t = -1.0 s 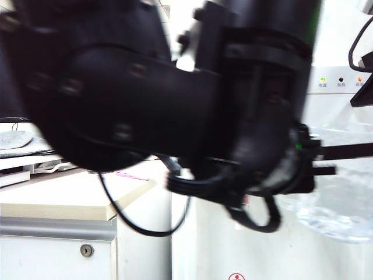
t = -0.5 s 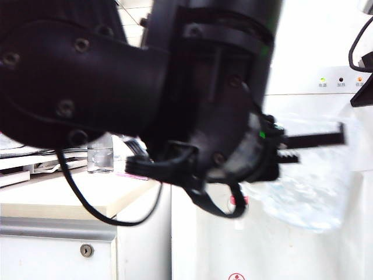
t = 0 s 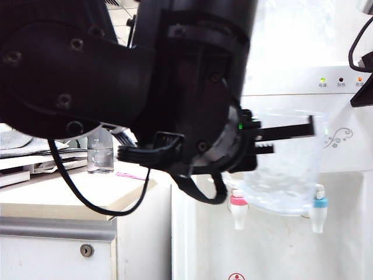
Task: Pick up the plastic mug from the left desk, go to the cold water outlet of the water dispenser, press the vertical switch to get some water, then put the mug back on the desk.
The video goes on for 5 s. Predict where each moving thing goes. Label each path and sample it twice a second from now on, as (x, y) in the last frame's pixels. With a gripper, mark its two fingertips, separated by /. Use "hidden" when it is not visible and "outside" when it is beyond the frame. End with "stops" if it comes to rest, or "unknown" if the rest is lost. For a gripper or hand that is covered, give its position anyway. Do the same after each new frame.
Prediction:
clear textured plastic mug: (279, 162) (260, 159) (236, 159) (209, 153) (191, 144) (176, 141) (151, 144) (114, 142) (70, 148) (78, 166) (71, 166)
robot's left gripper: (227, 149)/(228, 148) (208, 146)/(209, 146) (186, 146)/(187, 146) (164, 141)/(165, 141) (149, 136)/(150, 136) (133, 133)/(134, 133) (110, 136)/(111, 136) (80, 135)/(81, 135) (38, 139)/(39, 139) (49, 164)/(49, 164) (38, 167)/(39, 167)

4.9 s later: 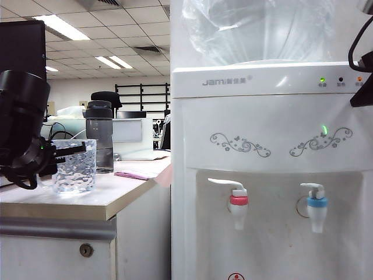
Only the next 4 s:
robot's left gripper: (42, 168)/(42, 167) (40, 166)/(40, 166) (40, 163)/(43, 162) (41, 161)/(50, 159) (45, 169)/(54, 167) (33, 150)/(43, 149) (39, 65)/(40, 65) outside outside
robot's right gripper: (351, 105)/(351, 105) (351, 105)/(351, 105) (352, 105)/(352, 105) (352, 105)/(352, 105) (352, 105)/(352, 105) (352, 105)/(352, 105) (352, 105)/(352, 105) (352, 105)/(352, 105) outside

